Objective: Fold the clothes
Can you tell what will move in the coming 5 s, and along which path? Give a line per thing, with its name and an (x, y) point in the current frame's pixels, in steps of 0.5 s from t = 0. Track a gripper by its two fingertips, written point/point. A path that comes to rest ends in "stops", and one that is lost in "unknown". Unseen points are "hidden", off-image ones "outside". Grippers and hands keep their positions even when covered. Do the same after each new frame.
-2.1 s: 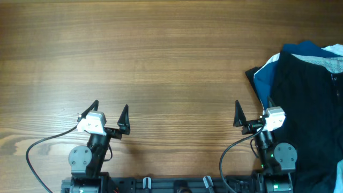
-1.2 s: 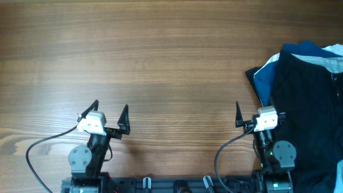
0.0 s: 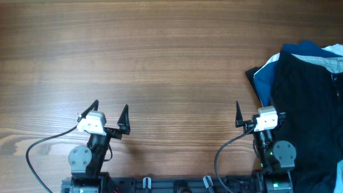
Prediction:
robot's left gripper: (98, 101)/(126, 105) (98, 101)/(126, 105) (98, 101)/(126, 105) (98, 101)/(126, 105) (98, 101)/(126, 105) (98, 101)/(126, 105) (99, 101)/(126, 105) (100, 100)/(128, 105) (95, 71)/(123, 71) (93, 62)/(121, 60) (96, 63)/(123, 59)
robot's right gripper: (239, 102)/(270, 97) (239, 103)/(270, 96) (253, 104)/(256, 94) (257, 103)/(251, 95) (250, 106)/(247, 96) (225, 113)/(242, 95) (206, 132)/(216, 109) (213, 98)/(236, 75) (220, 68)/(242, 69) (240, 52)/(265, 60) (292, 58)/(307, 78)

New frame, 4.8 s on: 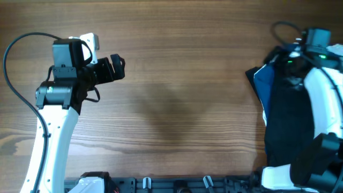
black shorts: (308, 119) (308, 119) (308, 119) (308, 119) (302, 114) (226, 100) (214, 102) (212, 103) (202, 100) (184, 95) (165, 89)
robot's left gripper: (96, 67)/(123, 62) (103, 71)/(127, 65) (105, 73)/(129, 66) (106, 75)/(129, 68) (105, 74)/(129, 67) (60, 50)/(89, 40) (80, 50)/(108, 44) (130, 69)/(151, 70) (147, 72)/(168, 77) (168, 74)/(176, 78) (104, 62)/(104, 62)
robot's right gripper: (271, 59)/(291, 77) (280, 56)/(294, 71) (277, 67)/(290, 77) (284, 76)/(288, 78) (307, 32)/(307, 32) (152, 68)/(157, 65) (206, 37)/(215, 38) (224, 44)/(224, 44) (226, 47)/(239, 54) (235, 43)/(255, 55) (239, 43)/(260, 56)

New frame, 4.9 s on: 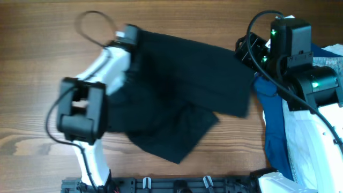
black shorts: (168, 90) (149, 86) (134, 82) (134, 82) (134, 82) (134, 82) (134, 82) (134, 82) (155, 84) (182, 87) (188, 88)
robot's left gripper: (122, 65)/(122, 65) (75, 67)/(83, 64) (67, 62)/(81, 55) (66, 65)/(84, 56) (65, 67)/(85, 57) (65, 67)/(85, 57) (64, 70)/(87, 58) (64, 70)/(87, 58) (64, 71)/(88, 59) (66, 72)/(90, 60) (119, 81)/(134, 77)
robot's right gripper: (239, 42)/(260, 55) (226, 54)/(227, 54) (216, 67)/(216, 67) (195, 75)/(209, 79) (184, 88)/(199, 87) (198, 95)/(199, 95) (205, 73)/(216, 74) (175, 95)/(184, 98) (176, 92)/(179, 94) (239, 79)/(241, 80) (239, 70)/(256, 79)

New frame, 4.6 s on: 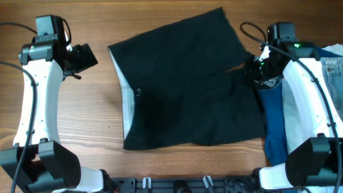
black shorts: (188, 88) (188, 88) (189, 88) (174, 87) (159, 86) (147, 86) (151, 84) (157, 81) stops
robot's left gripper: (68, 72)/(92, 61) (127, 85)/(141, 82) (136, 93)/(146, 91) (136, 91)/(136, 91) (117, 85)/(117, 85) (85, 82)/(85, 82) (94, 88)/(95, 87) (109, 91)/(111, 90) (102, 97)/(110, 93) (98, 117)/(104, 112) (99, 131)/(108, 124)
robot's right gripper: (240, 75)/(254, 82) (239, 70)/(256, 79) (239, 69)/(256, 78) (239, 69)/(256, 78) (240, 69)/(257, 78) (227, 74)/(241, 79) (214, 85)/(216, 86) (233, 69)/(243, 75) (236, 103)/(247, 110) (225, 123)/(234, 132) (231, 119)/(231, 119)

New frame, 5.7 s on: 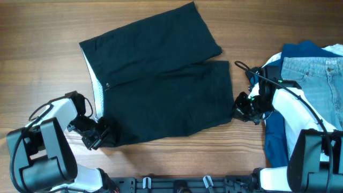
black shorts: (158, 79) (159, 78) (159, 78) (160, 78) (161, 78) (162, 77) (163, 77) (162, 79) (152, 89) (139, 101) (139, 101)
robot's left gripper: (114, 145)/(116, 143) (110, 145)/(115, 140) (101, 151)/(107, 142) (111, 146)/(111, 146) (91, 128)/(91, 128) (103, 142)/(110, 132) (117, 151)/(125, 141) (121, 150)/(122, 149) (89, 131)/(89, 131) (80, 134)/(80, 133) (80, 134)/(81, 134)
robot's right gripper: (232, 114)/(232, 114) (238, 111)/(238, 111) (238, 110)/(238, 111) (239, 111)/(239, 111) (244, 107)/(244, 107) (246, 102)/(246, 102) (247, 100)/(247, 100) (247, 100)/(247, 100) (260, 92)/(260, 92) (243, 96)/(248, 99) (202, 101)/(202, 101)

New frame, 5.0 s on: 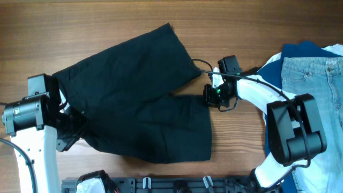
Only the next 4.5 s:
black shorts: (139, 101) (141, 96) (147, 89) (148, 87) (147, 86) (147, 86) (150, 86) (150, 86) (152, 88) (147, 87)
robot's left gripper: (80, 134)/(81, 134) (83, 119)/(83, 119) (88, 74)/(88, 74) (105, 67)/(105, 67) (104, 69)/(105, 69) (100, 67)/(100, 67) (105, 73)/(105, 73) (105, 73)/(105, 73) (105, 74)/(105, 73) (105, 78)/(105, 78)
robot's right gripper: (202, 101)/(202, 101) (217, 81)/(217, 81) (206, 111)/(211, 112) (195, 126)/(211, 128) (195, 126)/(205, 128) (194, 95)/(194, 95) (205, 118)/(216, 124) (193, 125)/(204, 124) (191, 140)/(204, 138) (195, 142)/(195, 142)

